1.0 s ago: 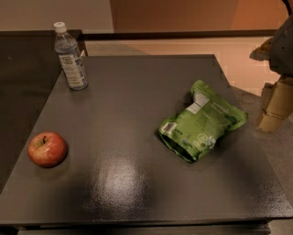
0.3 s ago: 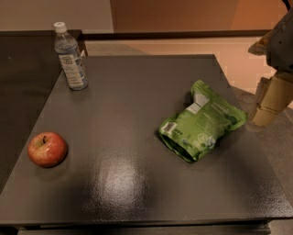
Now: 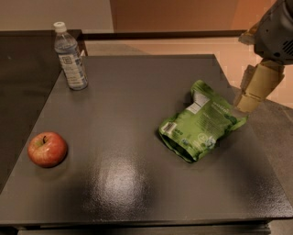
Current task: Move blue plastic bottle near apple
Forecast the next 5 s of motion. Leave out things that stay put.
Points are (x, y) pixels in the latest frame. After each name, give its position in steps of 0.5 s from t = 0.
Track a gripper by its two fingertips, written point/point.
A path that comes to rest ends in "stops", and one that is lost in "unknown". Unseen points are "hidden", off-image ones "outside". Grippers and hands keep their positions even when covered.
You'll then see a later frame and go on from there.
robot gripper: (237, 115)/(239, 39) (208, 95)/(215, 26) (178, 78)/(187, 17) (151, 73)/(164, 20) (127, 68)/(144, 23) (108, 66)/(125, 24) (90, 66)/(105, 26) (77, 68)/(91, 29) (70, 69)/(81, 32) (67, 70)/(78, 34) (68, 67)/(75, 41)

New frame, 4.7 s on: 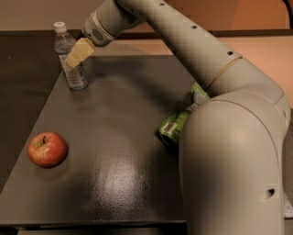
clear blue plastic water bottle: (70, 59) (70, 58) (71, 57) (70, 56) (68, 58) (60, 62) (55, 69) (53, 77) (53, 84) (52, 92) (50, 95)
robot gripper: (66, 70)/(77, 35) (68, 66)/(74, 45) (69, 64)/(73, 48) (68, 63)/(72, 48) (65, 65)/(70, 50) (57, 69)/(61, 54) (52, 77)/(57, 60) (50, 85)/(56, 66) (50, 93)/(56, 74) (50, 101)/(55, 81) (49, 105)/(54, 84)

